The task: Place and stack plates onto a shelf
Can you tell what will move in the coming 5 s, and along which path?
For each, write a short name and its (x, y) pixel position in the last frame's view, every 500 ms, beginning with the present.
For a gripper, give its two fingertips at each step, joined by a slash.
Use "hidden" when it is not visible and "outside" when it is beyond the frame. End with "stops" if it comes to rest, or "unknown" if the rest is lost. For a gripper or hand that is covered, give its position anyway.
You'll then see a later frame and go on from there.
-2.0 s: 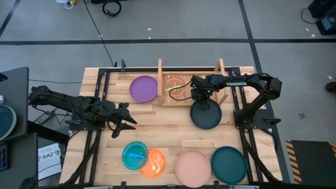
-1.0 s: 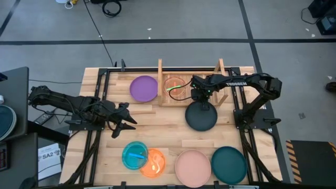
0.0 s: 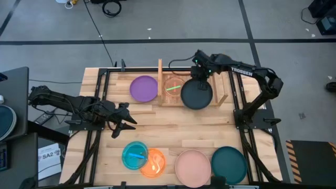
dark gray plate: (196, 94) (198, 91) (200, 88) (200, 85) stops
robot's left gripper: (137, 123)/(135, 128) (137, 123)/(135, 128) (137, 123)/(135, 128) (137, 123)/(135, 128) (137, 123)/(135, 128) (137, 123)/(135, 128) (138, 117)/(138, 123) (140, 106)/(141, 111) (140, 101)/(140, 105) (141, 99)/(142, 103) (142, 100)/(143, 104)
robot's right gripper: (197, 79)/(197, 79) (201, 72)/(201, 71) (204, 72)/(204, 72) (203, 71)/(203, 70) (203, 71)/(204, 69) (203, 72)/(204, 68) (201, 73)/(203, 69) (197, 76)/(199, 73) (192, 83)/(193, 79) (188, 91)/(189, 87) (185, 98)/(186, 94)

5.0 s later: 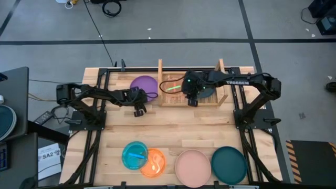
purple plate: (144, 89) (143, 89) (137, 87) (132, 83) (134, 80) (139, 81) (141, 79) stops
robot's left gripper: (142, 100)/(143, 104) (142, 101)/(142, 102) (140, 99)/(140, 100) (139, 96)/(139, 97) (140, 95)/(140, 95) (141, 96)/(141, 96) (139, 93)/(139, 93) stops
robot's right gripper: (185, 98)/(186, 94) (184, 103)/(185, 99) (184, 106)/(184, 102) (181, 105)/(182, 101) (169, 91)/(171, 89) (161, 75)/(162, 72) (161, 75)/(162, 73) (160, 77)/(163, 74) (160, 78)/(163, 76) (156, 81)/(159, 79) (157, 77)/(159, 75)

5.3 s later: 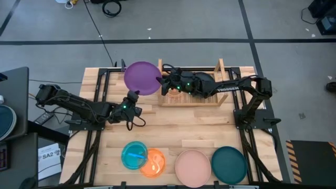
purple plate: (143, 78) (144, 80) (149, 70) (163, 59) (188, 63) (198, 75) (199, 82) (200, 85) stops
robot's right gripper: (157, 77)/(159, 76) (158, 76)/(158, 76) (161, 69)/(162, 69) (175, 54)/(175, 54) (205, 57)/(205, 57) (207, 71)/(208, 71) (208, 75)/(208, 74) (209, 78)/(210, 77) (208, 79)/(209, 79) stops

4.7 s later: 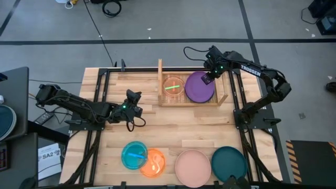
robot's left gripper: (141, 92)/(141, 95) (141, 92)/(141, 95) (141, 92)/(141, 95) (141, 92)/(141, 95) (141, 92)/(141, 95) (141, 92)/(141, 95) (141, 92)/(141, 95) (141, 92)/(141, 96) (142, 94)/(143, 99) (148, 115)/(148, 121) (138, 131)/(137, 136)
robot's right gripper: (207, 80)/(209, 78) (207, 80)/(211, 77) (208, 77)/(212, 73) (189, 85)/(192, 82) (183, 101)/(185, 96) (186, 105)/(188, 100) (191, 103)/(193, 99) (191, 103)/(193, 99) (184, 103)/(185, 98) (180, 112)/(181, 107) (181, 120)/(180, 115)

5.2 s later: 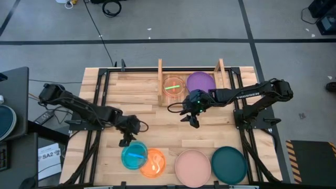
translucent teal plate with blue tape: (135, 155) (135, 155) (135, 155) (134, 156) (136, 154) (147, 130) (152, 117) (155, 109) (158, 101) stops
robot's left gripper: (137, 135)/(136, 140) (136, 139)/(135, 144) (135, 142)/(134, 145) (135, 143)/(135, 144) (136, 141)/(136, 141) (142, 122)/(142, 122) (145, 98)/(145, 99) (144, 97)/(145, 97) stops
robot's right gripper: (181, 121)/(180, 115) (181, 121)/(180, 115) (180, 121)/(180, 115) (180, 121)/(180, 115) (180, 121)/(179, 115) (174, 118)/(173, 112) (172, 101)/(174, 95) (171, 108)/(172, 102) (170, 103)/(171, 98) (170, 99)/(172, 97) (171, 98)/(171, 97)

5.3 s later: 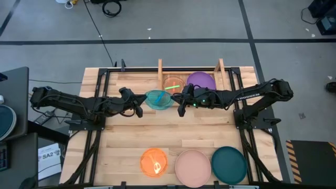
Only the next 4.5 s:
translucent teal plate with blue tape: (159, 100) (164, 97) (174, 88) (178, 80) (175, 84) (174, 85) stops
robot's right gripper: (171, 98)/(171, 98) (173, 94)/(173, 94) (188, 84)/(188, 83) (189, 77)/(189, 77) (183, 83)/(183, 83) (183, 82)/(183, 82) stops

